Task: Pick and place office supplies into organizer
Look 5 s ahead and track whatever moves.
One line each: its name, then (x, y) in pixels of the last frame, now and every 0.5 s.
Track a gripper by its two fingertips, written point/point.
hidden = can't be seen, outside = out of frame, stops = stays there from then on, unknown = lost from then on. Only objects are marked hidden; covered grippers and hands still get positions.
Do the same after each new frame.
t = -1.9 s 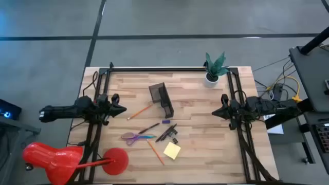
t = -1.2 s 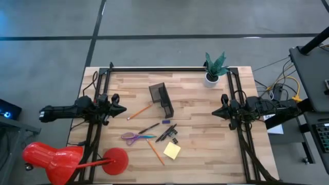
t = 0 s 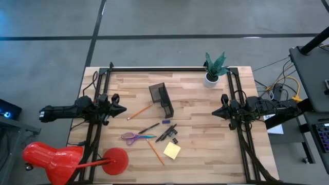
robot's left gripper: (127, 110)/(127, 110) (127, 110)/(127, 110) (127, 110)/(127, 110) (127, 110)/(127, 110) (121, 106)/(121, 106) (84, 94)/(84, 94) (114, 84)/(114, 84) (134, 75)/(134, 75) (145, 75)/(145, 75) (147, 85)/(151, 85) (145, 93)/(150, 93)
robot's right gripper: (211, 114)/(211, 114) (211, 114)/(211, 114) (211, 111)/(211, 111) (209, 91)/(209, 91) (201, 88)/(201, 88) (193, 84)/(193, 84) (190, 81)/(195, 78) (193, 80)/(199, 78) (193, 76)/(200, 74) (194, 73)/(201, 71) (194, 75)/(203, 73)

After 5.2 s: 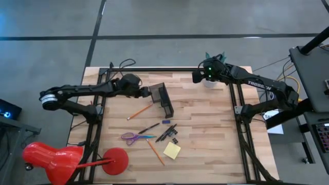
black mesh desk organizer: (162, 100) (162, 100) (161, 96) (160, 93) (158, 90) (157, 88) (158, 86) (158, 86) (157, 86) (157, 87) (164, 93)
orange pencil: (140, 112) (140, 112) (140, 112) (139, 112) (133, 110) (127, 107) stops
robot's left gripper: (148, 92)/(152, 91) (151, 93)/(155, 92) (158, 92)/(160, 91) (158, 81)/(158, 81) (160, 84)/(160, 84) (158, 90)/(158, 90) (151, 83)/(153, 87) (146, 94)/(146, 94) (143, 99)/(143, 99) (144, 91)/(144, 91) (154, 80)/(154, 80)
robot's right gripper: (193, 74)/(202, 72) (192, 66)/(201, 61) (193, 65)/(201, 60) (193, 65)/(201, 61) (193, 65)/(200, 60) (190, 70)/(197, 66) (191, 71)/(197, 67) (181, 81)/(182, 79) (168, 78)/(168, 78) (168, 88)/(168, 88) (163, 98)/(163, 98)

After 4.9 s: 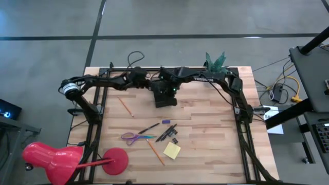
black mesh desk organizer: (164, 94) (161, 92) (161, 92) (161, 92) (161, 92) (161, 92) (160, 92) (159, 92) (159, 93) (161, 97) (161, 103)
robot's left gripper: (153, 81)/(153, 81) (146, 90)/(146, 90) (155, 105)/(155, 105) (160, 106)/(160, 106) (149, 101)/(149, 101) (159, 106)/(159, 106) (157, 104)/(157, 104) (145, 102)/(145, 102) (154, 106)/(154, 106) (151, 99)/(151, 99) (140, 95)/(140, 95)
robot's right gripper: (164, 99)/(164, 99) (159, 82)/(159, 82) (159, 83)/(159, 83) (163, 91)/(163, 91) (159, 79)/(159, 79) (158, 84)/(158, 84) (159, 95)/(159, 95) (159, 94)/(159, 94) (153, 93)/(153, 93) (159, 107)/(159, 107) (147, 93)/(147, 93)

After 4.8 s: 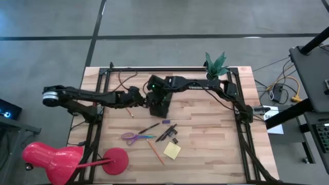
black mesh desk organizer: (161, 103) (161, 102) (161, 102) (162, 102) (161, 102) (158, 104) (159, 103) (159, 103) (163, 104) (167, 105) (168, 106)
robot's left gripper: (145, 98)/(145, 98) (145, 106)/(145, 106) (155, 119)/(155, 119) (155, 111)/(155, 111) (152, 106)/(152, 106) (141, 95)/(141, 95) (140, 100)/(140, 100) (151, 105)/(151, 105) (140, 97)/(140, 97) (147, 96)/(147, 96) (148, 102)/(148, 102)
robot's right gripper: (149, 105)/(149, 105) (158, 81)/(158, 81) (164, 82)/(164, 82) (169, 89)/(169, 89) (173, 95)/(173, 95) (174, 102)/(174, 102) (169, 96)/(169, 96) (170, 96)/(170, 96) (172, 96)/(172, 96) (171, 95)/(171, 95) (173, 93)/(173, 93)

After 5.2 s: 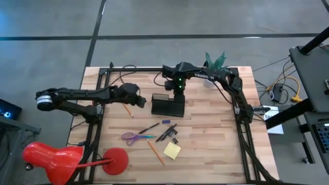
robot's left gripper: (146, 100)/(146, 100) (146, 99)/(146, 99) (145, 98)/(145, 98) (146, 97)/(146, 97) (147, 97)/(147, 97) (146, 97)/(146, 97) (140, 89)/(142, 92) (132, 103)/(131, 107) (127, 95)/(126, 99) (121, 99)/(125, 99) (120, 94)/(123, 93)
robot's right gripper: (176, 98)/(176, 98) (177, 105)/(177, 105) (176, 99)/(176, 99) (170, 90)/(170, 90) (170, 98)/(170, 98) (167, 89)/(167, 89) (168, 78)/(168, 76) (179, 85)/(179, 78) (180, 86)/(180, 80) (179, 84)/(178, 77) (177, 82)/(177, 75)

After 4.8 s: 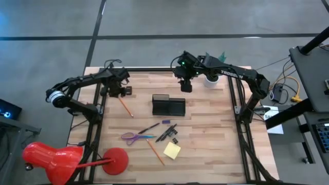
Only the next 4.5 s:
orange pencil: (125, 107) (125, 107) (125, 106) (123, 107) (121, 107) (123, 106) (129, 102) (133, 97) (135, 98) (137, 104)
robot's left gripper: (119, 96)/(123, 96) (118, 96)/(121, 95) (117, 95)/(120, 94) (120, 94)/(120, 94) (120, 94)/(120, 94) (120, 94)/(120, 94) (128, 89)/(128, 89) (128, 93)/(128, 93) (129, 94)/(129, 94) (131, 99)/(131, 99)
robot's right gripper: (178, 83)/(178, 76) (176, 82)/(177, 75) (175, 81)/(176, 74) (175, 80)/(175, 74) (174, 81)/(175, 74) (161, 89)/(162, 84) (153, 90)/(154, 85) (158, 89)/(159, 83) (149, 99)/(150, 94) (148, 114)/(149, 108)

